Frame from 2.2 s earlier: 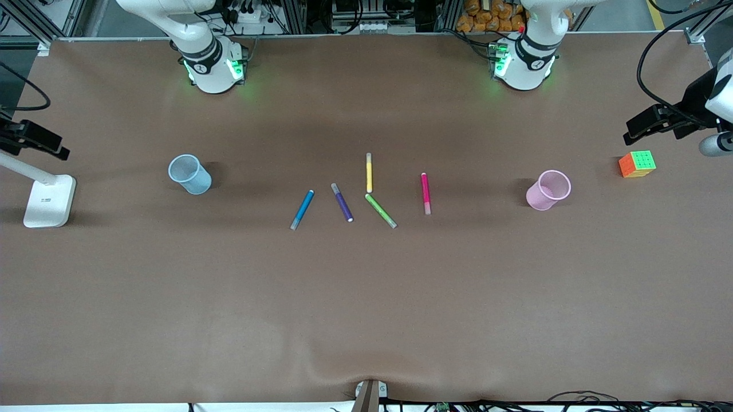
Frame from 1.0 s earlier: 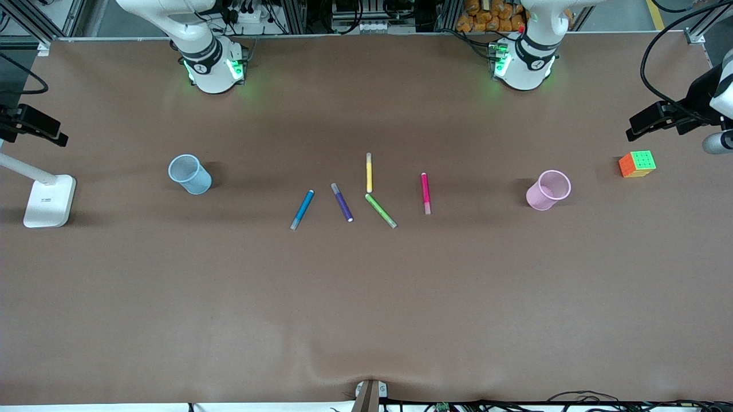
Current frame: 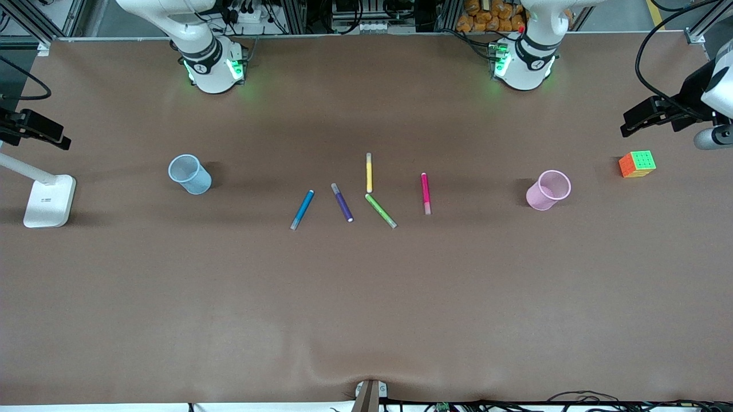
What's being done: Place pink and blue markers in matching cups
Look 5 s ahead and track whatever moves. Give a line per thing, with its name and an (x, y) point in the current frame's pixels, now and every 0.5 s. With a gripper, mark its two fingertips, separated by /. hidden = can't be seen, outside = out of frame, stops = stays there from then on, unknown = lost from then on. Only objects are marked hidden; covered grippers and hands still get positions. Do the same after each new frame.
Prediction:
robot's left gripper: (627, 135)/(674, 129) (624, 137)/(671, 131) (595, 151)/(640, 148) (560, 166)/(602, 167) (522, 181)/(561, 184) (490, 188)/(526, 192) (458, 189)/(491, 192) (438, 197)/(467, 198) (428, 203)/(448, 204) (422, 205)/(439, 204) (419, 205)/(433, 204)
robot's right gripper: (21, 141)/(67, 145) (25, 145)/(70, 148) (31, 150)/(76, 154) (71, 177)/(111, 181) (66, 179)/(108, 180) (86, 192)/(125, 195) (133, 199)/(168, 207) (189, 201)/(221, 215) (235, 207)/(265, 219) (270, 218)/(297, 230) (280, 226)/(294, 233)

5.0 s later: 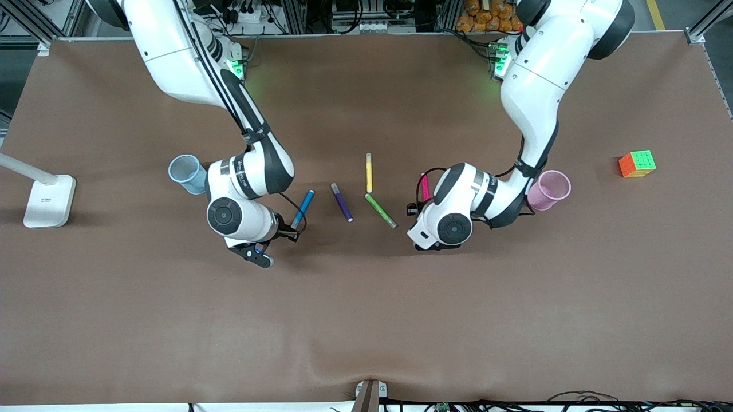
blue marker: (302, 209) (302, 209) (302, 209) (302, 209) (286, 209) (271, 208) (237, 206) (192, 199) (179, 186) (184, 177) (186, 175)
pink marker: (426, 193) (431, 197) (435, 200) (442, 204) (486, 201) (530, 198) (566, 195) (571, 192) (565, 192) stops
robot's left gripper: (419, 205)/(433, 204) (423, 206)/(429, 205) (424, 212)/(429, 212) (441, 218)/(447, 217) (480, 219)/(487, 217) (539, 218)/(546, 215) (573, 208)/(580, 206) (578, 200)/(584, 199) (563, 201)/(570, 199) (570, 200)/(577, 199) (566, 195)/(572, 194)
robot's right gripper: (280, 226)/(294, 233) (283, 224)/(295, 230) (285, 222)/(297, 228) (288, 222)/(299, 227) (293, 224)/(297, 226) (279, 225)/(284, 227) (234, 227)/(239, 228) (181, 222)/(186, 219) (184, 202)/(187, 198) (191, 184)/(191, 179) (190, 183)/(190, 177)

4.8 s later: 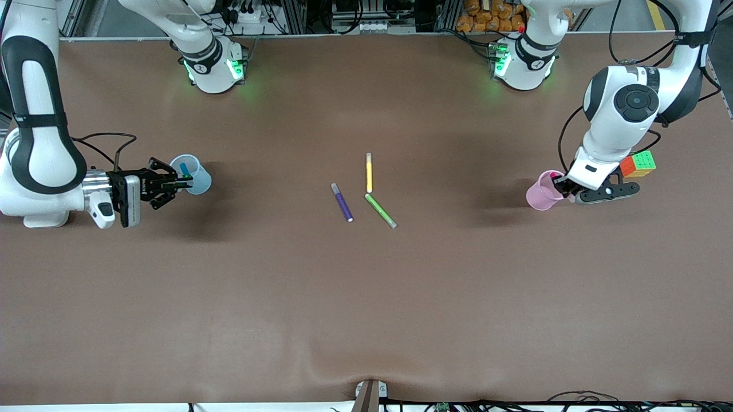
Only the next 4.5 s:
robot's left gripper: (567, 196)/(573, 195) (562, 196)/(568, 195) (560, 200)/(571, 198) (569, 204)/(605, 196) (585, 205)/(626, 195) (607, 193)/(652, 186) (633, 168)/(681, 162) (644, 143)/(696, 137) (655, 126)/(705, 120) (635, 112)/(684, 108)
robot's right gripper: (192, 183)/(192, 178) (186, 180)/(186, 174) (186, 177)/(186, 171) (187, 184)/(186, 165) (166, 196)/(166, 167) (101, 208)/(115, 187) (50, 209)/(85, 192) (10, 175)/(53, 176) (27, 144)/(72, 145) (5, 141)/(56, 142)

